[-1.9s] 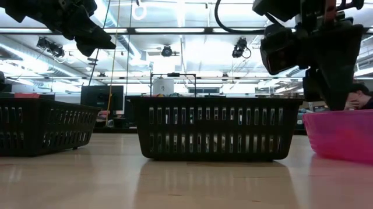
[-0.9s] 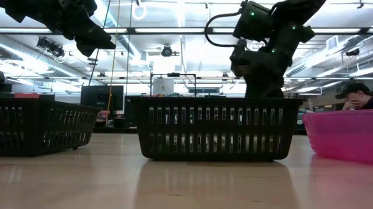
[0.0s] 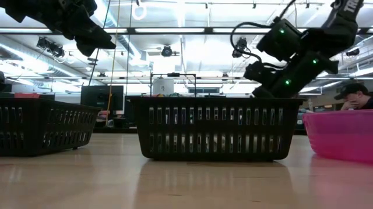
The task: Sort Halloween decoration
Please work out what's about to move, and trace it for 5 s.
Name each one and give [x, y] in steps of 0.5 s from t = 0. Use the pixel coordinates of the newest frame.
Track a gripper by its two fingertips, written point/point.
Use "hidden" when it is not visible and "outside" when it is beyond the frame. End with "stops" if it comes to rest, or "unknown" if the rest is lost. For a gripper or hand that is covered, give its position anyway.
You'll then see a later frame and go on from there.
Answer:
robot's right gripper: [238, 126]/[242, 123] [230, 133]/[235, 130] [230, 141]/[234, 139] [232, 141]/[232, 141] [230, 119]/[230, 119] [240, 130]/[242, 131] [244, 131]/[246, 131] [248, 135]/[250, 134] [251, 136]/[251, 136] [237, 125]/[237, 125] [203, 76]/[203, 76]

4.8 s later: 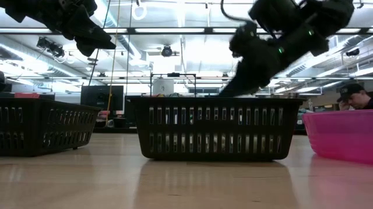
dark plastic bone toy: hidden [188, 41] [182, 21] [173, 2] hidden [55, 89] hidden hidden hidden hidden hidden
robot's right gripper: [216, 99]/[216, 99] [193, 49]/[193, 49] [190, 13]/[190, 13] [141, 1]/[141, 1] [71, 46]/[71, 46] [62, 80]/[65, 81] [99, 78]/[105, 79] [176, 106]/[178, 105] [212, 132]/[214, 130] [217, 137]/[222, 133] [220, 147]/[224, 144]

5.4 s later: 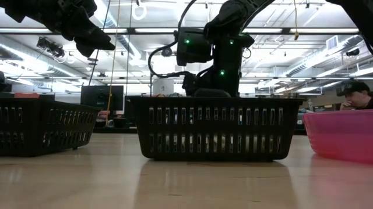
small black decoration: hidden hidden [132, 74] [109, 71] [86, 69] hidden hidden hidden hidden hidden hidden
robot's right gripper: [220, 145]/[221, 145] [184, 110]/[185, 111] [120, 65]/[122, 67] [82, 69]/[84, 72] [77, 61]/[80, 64] [75, 58]/[81, 66] [127, 77]/[132, 81] [219, 113]/[220, 110] [239, 127]/[240, 123] [243, 134]/[244, 132] [243, 136]/[245, 135]

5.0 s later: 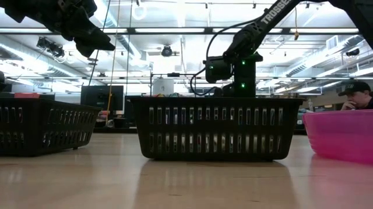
black toy spider: hidden hidden hidden [153, 74] [116, 33] [83, 53] [49, 73] hidden hidden hidden hidden
robot's right gripper: [243, 136]/[245, 135] [244, 138]/[244, 138] [214, 122]/[214, 122] [150, 77]/[150, 78] [115, 14]/[116, 16] outside [32, 64]/[36, 65] [44, 94]/[49, 96] [66, 91]/[73, 94] [130, 98]/[134, 97] [167, 122]/[171, 120]

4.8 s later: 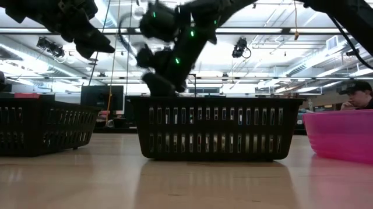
robot's right gripper: [149, 117]/[153, 116] [192, 120]/[196, 118] [204, 125]/[210, 122] [204, 127]/[210, 125] [206, 139]/[213, 138] [206, 139]/[209, 139] [204, 134]/[206, 134] [203, 123]/[205, 123] [199, 122]/[201, 123] [198, 118]/[200, 119] [198, 93]/[200, 96]

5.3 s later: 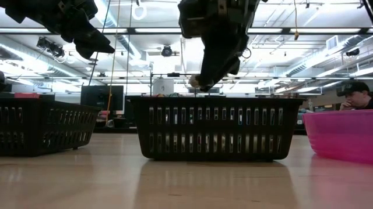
off-white toy skull: [196, 81] [196, 71] [202, 77] hidden hidden hidden hidden hidden hidden hidden hidden
robot's right gripper: [203, 85]/[204, 89] [201, 69]/[201, 76] [212, 83]/[211, 89] [222, 113]/[222, 117] [221, 113]/[221, 117] [223, 111]/[222, 118] [203, 80]/[202, 91] [198, 89]/[198, 93] [205, 104]/[206, 104] [217, 118]/[219, 115] [223, 119]/[227, 117]

